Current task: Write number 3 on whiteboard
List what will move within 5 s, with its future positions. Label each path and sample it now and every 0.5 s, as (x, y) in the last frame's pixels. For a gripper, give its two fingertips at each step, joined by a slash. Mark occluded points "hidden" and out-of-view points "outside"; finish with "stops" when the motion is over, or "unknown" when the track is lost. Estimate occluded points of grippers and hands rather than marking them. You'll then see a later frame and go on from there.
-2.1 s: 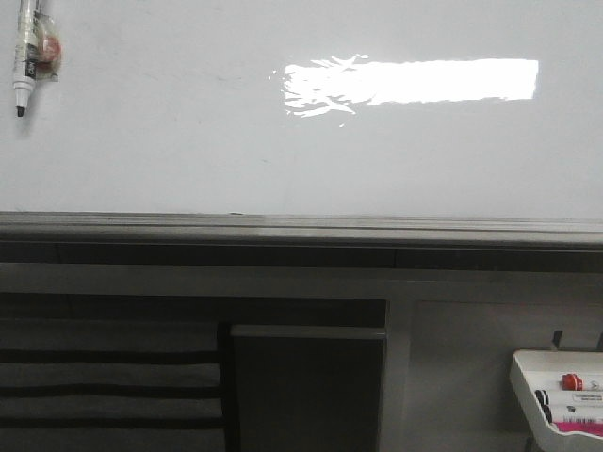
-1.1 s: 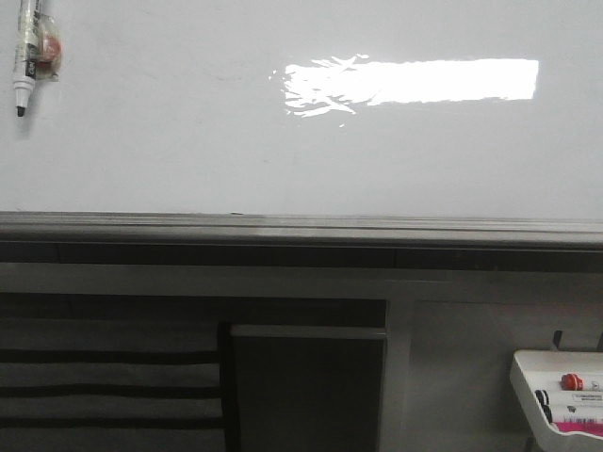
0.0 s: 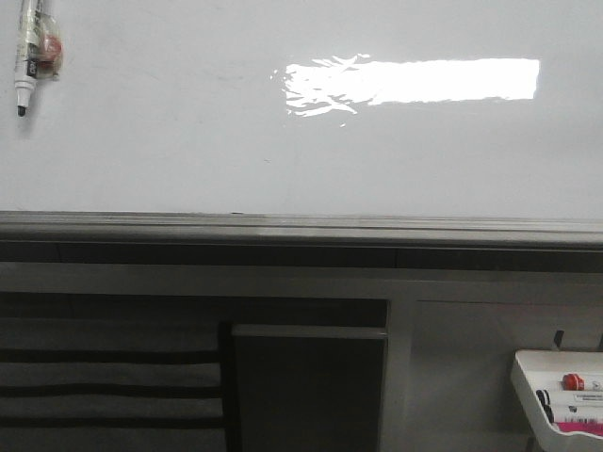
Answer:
black marker with taped red magnet: (27, 49) (27, 49) (27, 49) (27, 49) (27, 49) (27, 49) (27, 49) (32, 49) (38, 55) (98, 34) (135, 21)
left gripper: outside outside outside outside outside outside (75, 86)/(57, 23) (50, 85)/(56, 33) (35, 106)/(43, 44) (83, 89)/(90, 31) (112, 79)/(118, 24)

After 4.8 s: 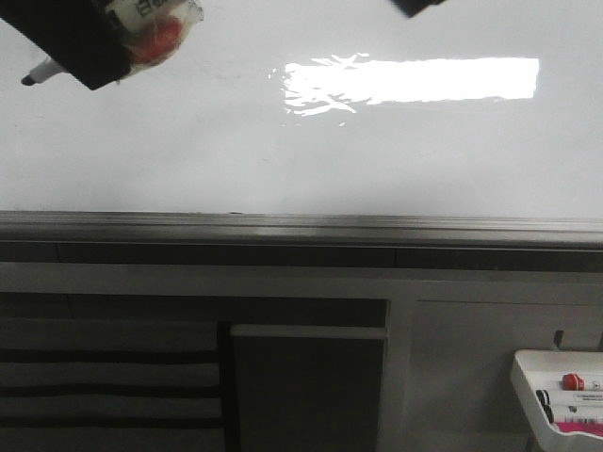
black marker with taped red magnet: (134, 21) (136, 21) (139, 21) (139, 22) (142, 21) (217, 28) hidden (452, 8) (380, 11) (389, 39) (397, 66)
left gripper: (111, 78)/(118, 24) (112, 80)/(119, 24) (113, 81)/(121, 24) (113, 83)/(121, 25) (116, 82)/(123, 25) (119, 96)/(145, 39) (64, 43)/(42, 5) (22, 33)/(9, 5) (9, 28)/(0, 3) (7, 25)/(0, 2) (4, 23)/(0, 0)
right gripper: (407, 13)/(388, 0) (303, 22)/(282, 1) (200, 31)/(175, 2) (201, 33)/(176, 3) (203, 32)/(178, 3) (279, 32)/(254, 4) outside (518, 2)/(499, 0) outside outside (422, 69)/(413, 49)

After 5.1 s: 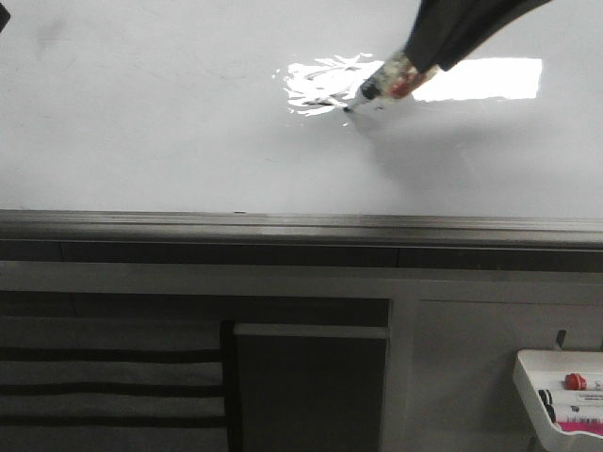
black marker with taped red magnet: (399, 72) (352, 22) (282, 2) hidden hidden hidden hidden hidden hidden hidden (49, 3)
left gripper: (4, 23)/(0, 0) (4, 15)/(0, 0) outside outside outside outside outside outside outside outside (41, 48)/(26, 8)

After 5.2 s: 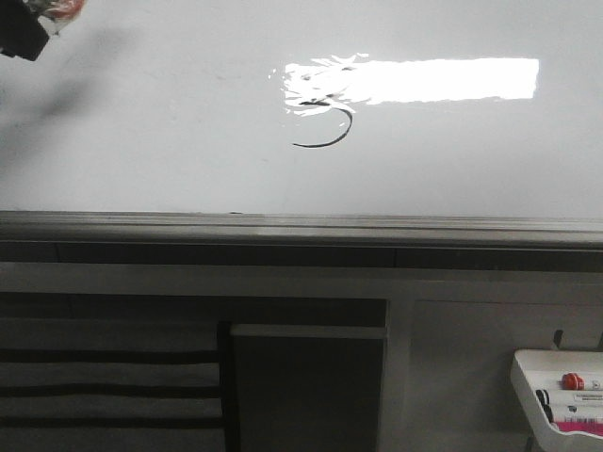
black marker with taped red magnet: (49, 3) (40, 15) (46, 28) (43, 28) stops
left gripper: (41, 48)/(26, 8) (37, 63)/(28, 16) (46, 78)/(49, 23) (50, 84)/(46, 28) (59, 90)/(45, 30) outside outside outside outside outside outside

